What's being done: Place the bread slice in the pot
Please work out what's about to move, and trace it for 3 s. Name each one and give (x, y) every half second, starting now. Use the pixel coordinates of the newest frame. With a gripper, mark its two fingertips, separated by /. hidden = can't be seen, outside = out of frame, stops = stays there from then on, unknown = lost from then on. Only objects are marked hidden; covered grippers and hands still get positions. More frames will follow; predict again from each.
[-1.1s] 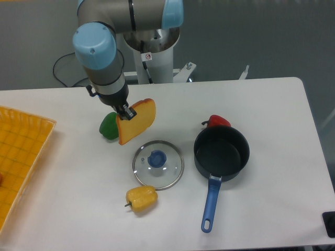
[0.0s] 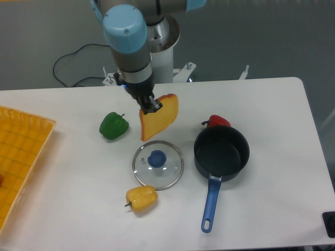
bread slice: (159, 117) (189, 122) (224, 136) (232, 149) (234, 153) (235, 151) (236, 150)
gripper: (146, 112)/(146, 112) (177, 119)/(177, 119) (214, 134)/(214, 134) (224, 148)/(224, 148) (224, 153)/(224, 153) (226, 150)/(226, 150) (236, 156)/(214, 138)

